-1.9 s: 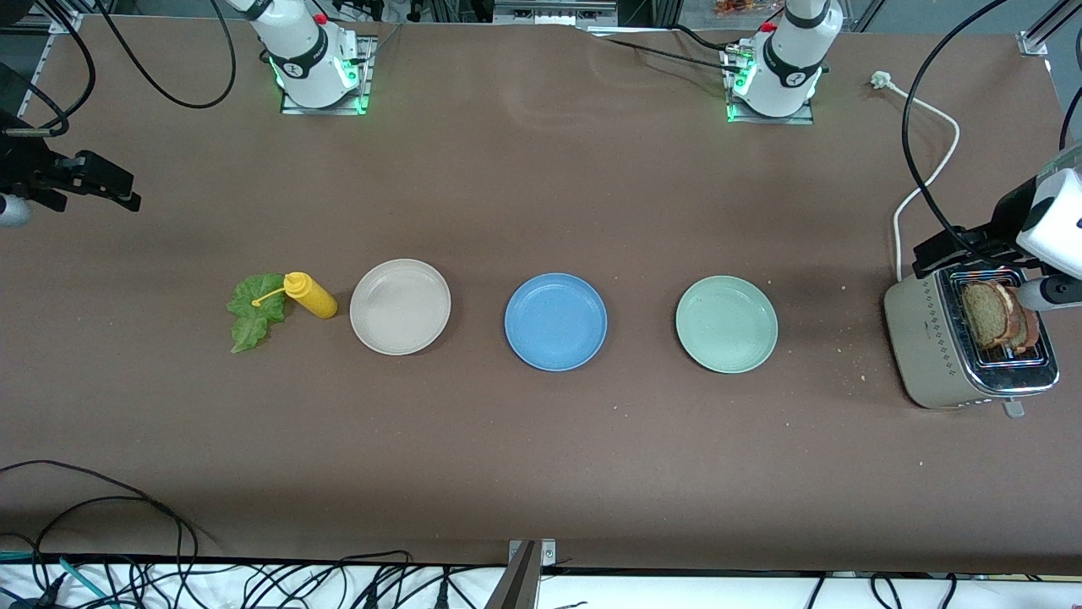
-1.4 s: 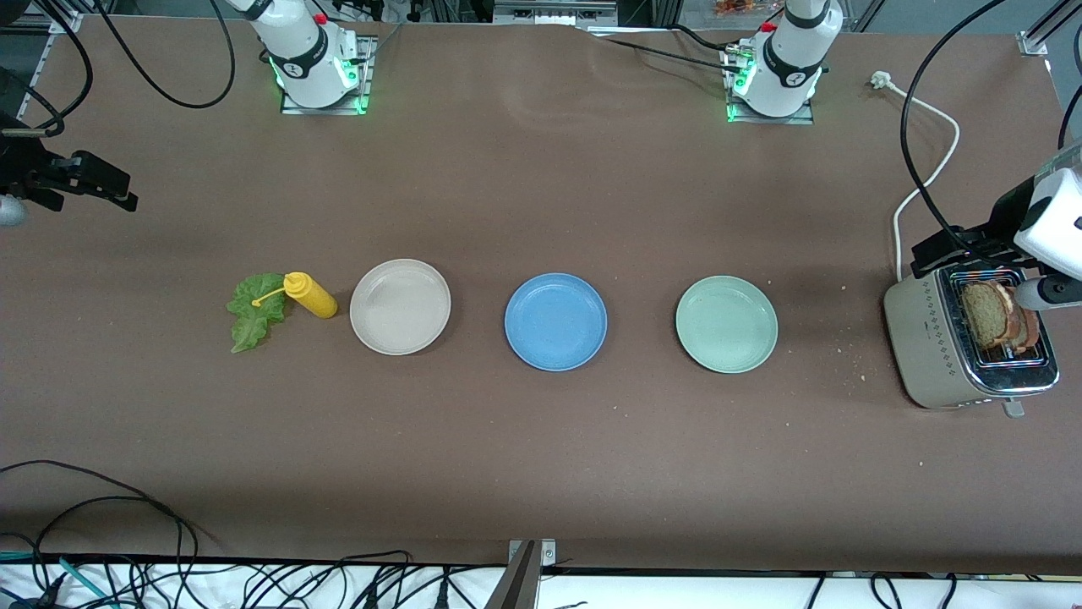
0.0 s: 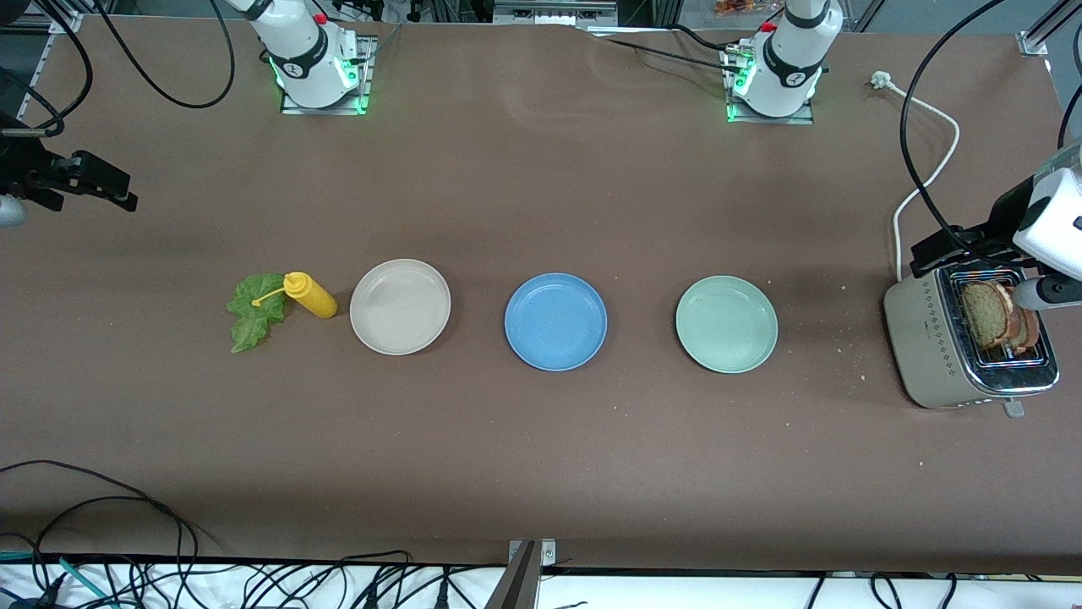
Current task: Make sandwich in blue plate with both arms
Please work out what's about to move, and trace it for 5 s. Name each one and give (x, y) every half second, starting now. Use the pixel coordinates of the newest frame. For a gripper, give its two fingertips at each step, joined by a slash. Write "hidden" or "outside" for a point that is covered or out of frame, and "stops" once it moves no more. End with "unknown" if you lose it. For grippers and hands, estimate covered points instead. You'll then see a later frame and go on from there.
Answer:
robot's left gripper: (915, 269)/(985, 261) (915, 269)/(985, 261) (912, 269)/(982, 261) (913, 269)/(983, 261) (913, 269)/(983, 261) (919, 269)/(988, 261) (951, 271)/(1020, 258) (991, 275)/(1057, 259) (1005, 296)/(1065, 280) (997, 301)/(1052, 294) (974, 309)/(1024, 305)

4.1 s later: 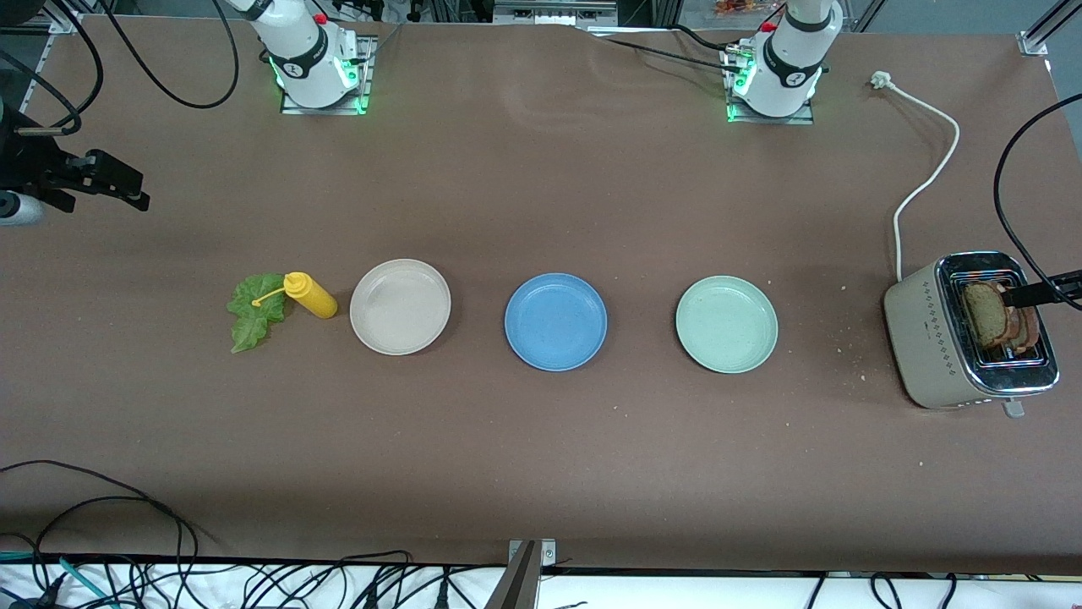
slice of brown bread: (982, 316) (982, 316) (982, 316) (982, 316) (982, 318) (982, 319) (988, 319) (1026, 309) (1001, 301) (887, 321) (770, 339)
robot's left gripper: (1006, 298)/(1066, 284) (990, 304)/(1045, 297) (973, 309)/(1022, 305) (977, 307)/(1021, 304) (968, 309)/(1004, 307) (979, 309)/(987, 308) (995, 310)/(1002, 310) (1048, 290)/(1054, 290) (1018, 281)/(1023, 279) (906, 298)/(910, 295) (784, 324)/(788, 321)

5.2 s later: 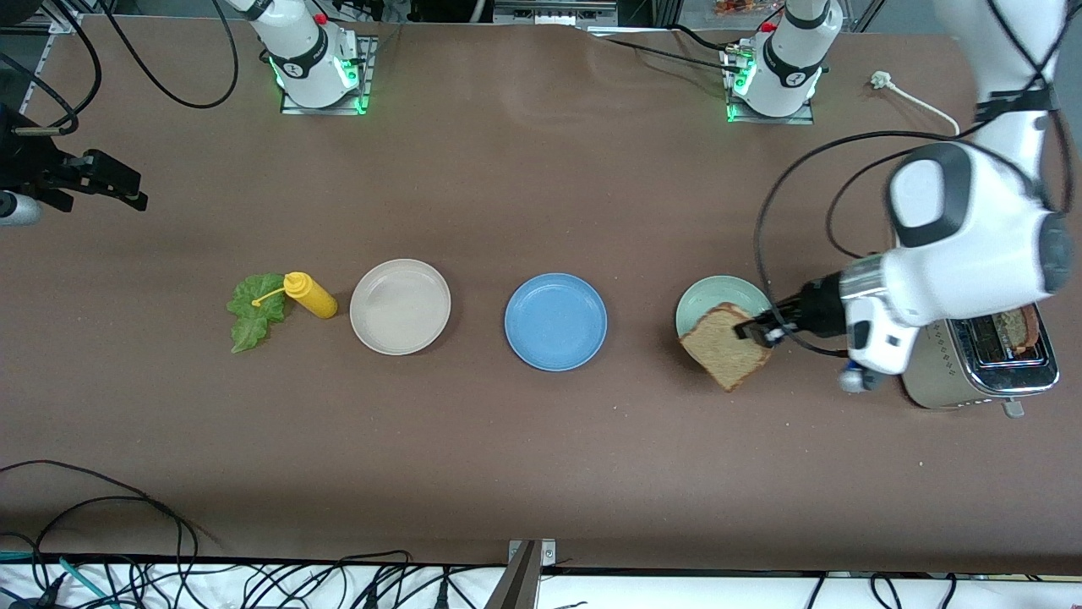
slice of brown bread: (725, 345) (626, 332) (583, 329) (563, 329) (546, 330) (545, 329) (545, 327) (546, 326) (551, 323) stops
robot's left gripper: (736, 329)/(739, 327) (626, 313)/(629, 311) (572, 318)/(575, 316) (552, 314)/(556, 312) (548, 312)/(551, 310) (544, 309)/(547, 307) (543, 311)/(549, 308) (536, 316)/(561, 301) (542, 304)/(578, 286) (564, 290)/(604, 273) (643, 293)/(688, 274)
robot's right gripper: (72, 205)/(141, 204) (72, 206)/(140, 206) (80, 209)/(147, 208) (84, 212)/(150, 211) (99, 225)/(163, 225) (100, 226)/(163, 225) (100, 226)/(163, 225) (100, 226)/(163, 225) (100, 226)/(163, 225) (100, 226)/(163, 225) (101, 238)/(162, 239)

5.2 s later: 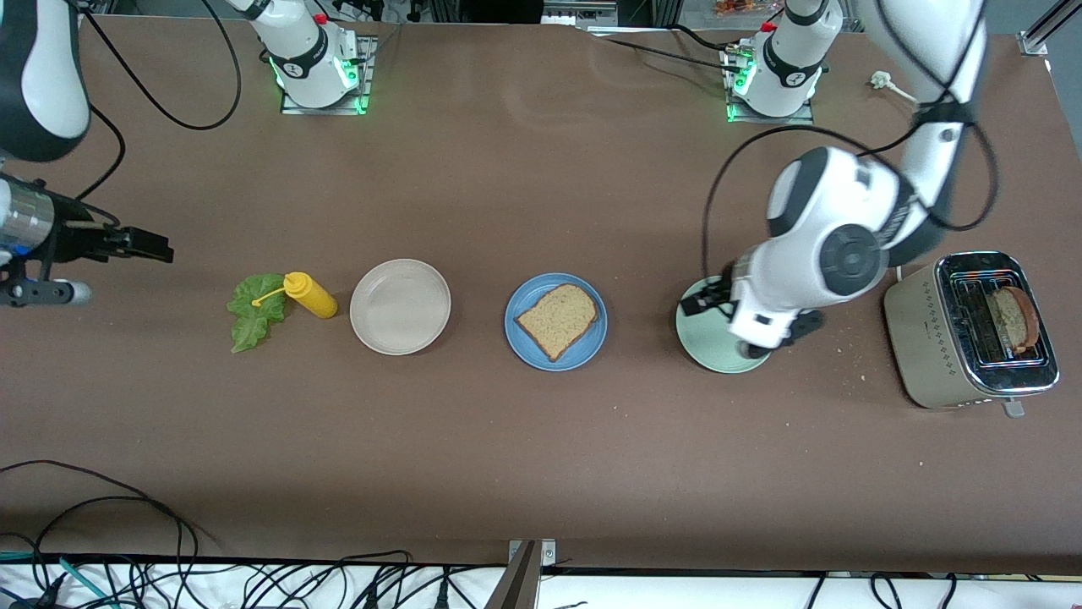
green lettuce leaf: (255, 310) (255, 310) (255, 310) (255, 310) (250, 310) (223, 306) (189, 300) (219, 278) (277, 261) (389, 284) (489, 302)
robot's left gripper: (686, 300)/(732, 279) (800, 313)/(848, 285) (895, 305)/(947, 278) (991, 293)/(1047, 270) (1028, 284)/outside (1021, 293)/(1079, 275) (995, 302)/(1049, 287) stops
robot's right gripper: (107, 254)/(167, 255) (153, 298)/(206, 297) (190, 309)/(236, 307) (209, 309)/(251, 308) (226, 310)/(254, 309) (226, 322)/(228, 322) (180, 305)/(182, 305) (156, 266)/(158, 266) (258, 259)/(261, 259) (376, 285)/(378, 286) (484, 305)/(486, 306)

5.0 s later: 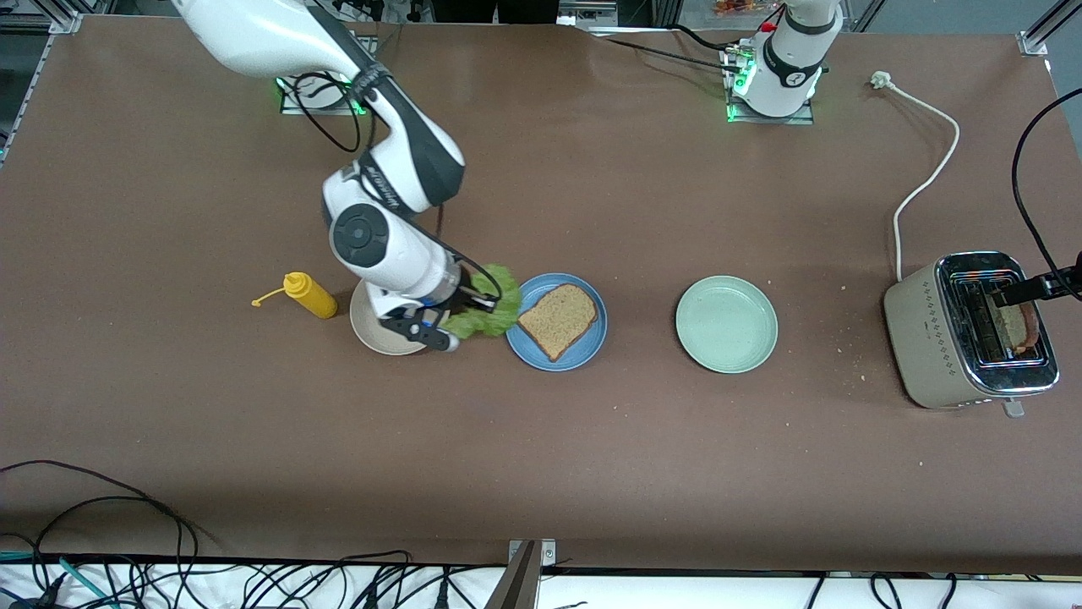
green lettuce leaf: (484, 301) (542, 313) stops
robot's left gripper: (997, 300)/(1052, 287) (998, 300)/(1053, 288) (994, 302)/(1049, 291) (990, 303)/(1046, 292) (989, 303)/(1045, 293) (976, 304)/(1032, 295) (967, 300)/(1026, 294) stops
robot's right gripper: (476, 305)/(477, 306) (538, 316)/(539, 317) (547, 318)/(558, 324) (499, 305)/(536, 324) (385, 295)/(435, 307) (241, 291)/(301, 291) (154, 276)/(205, 260) (182, 297)/(208, 267) (234, 325)/(247, 284) (280, 329)/(286, 286) (306, 324)/(308, 279)

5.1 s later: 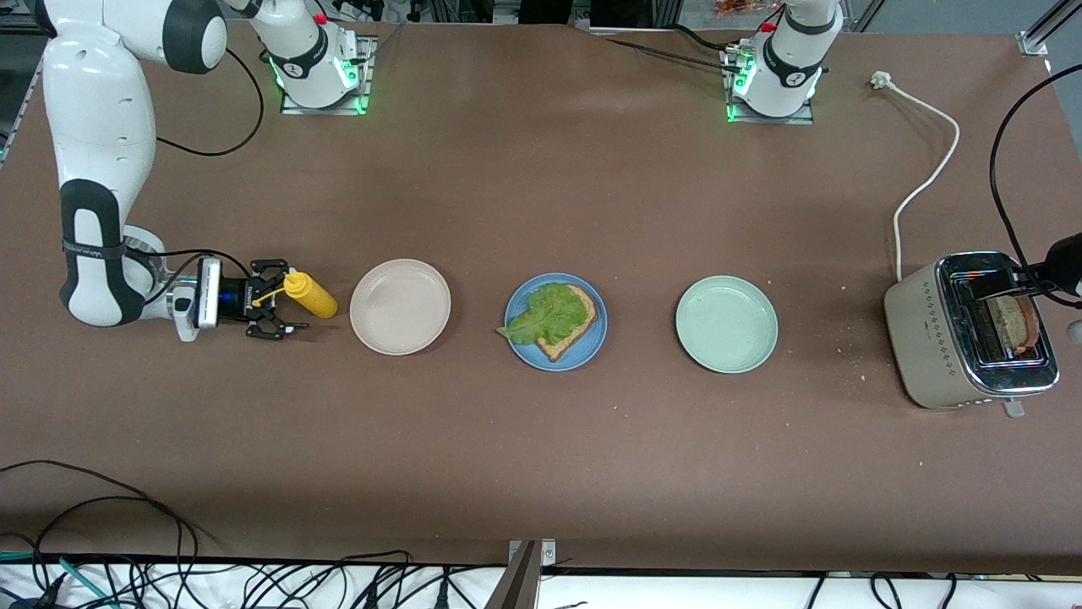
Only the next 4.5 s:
yellow mustard bottle: (309, 294) (310, 296) (311, 307) (314, 314) (348, 312) (381, 301) (415, 287) (449, 272) stops
robot's right gripper: (308, 323)/(310, 278) (315, 317)/(317, 282) (318, 310)/(319, 303) (318, 315)/(318, 309) (342, 311)/(342, 308) (395, 293)/(396, 291) (433, 277)/(434, 274) (446, 270)/(446, 268) (445, 272)/(445, 269) (436, 274)/(436, 271)

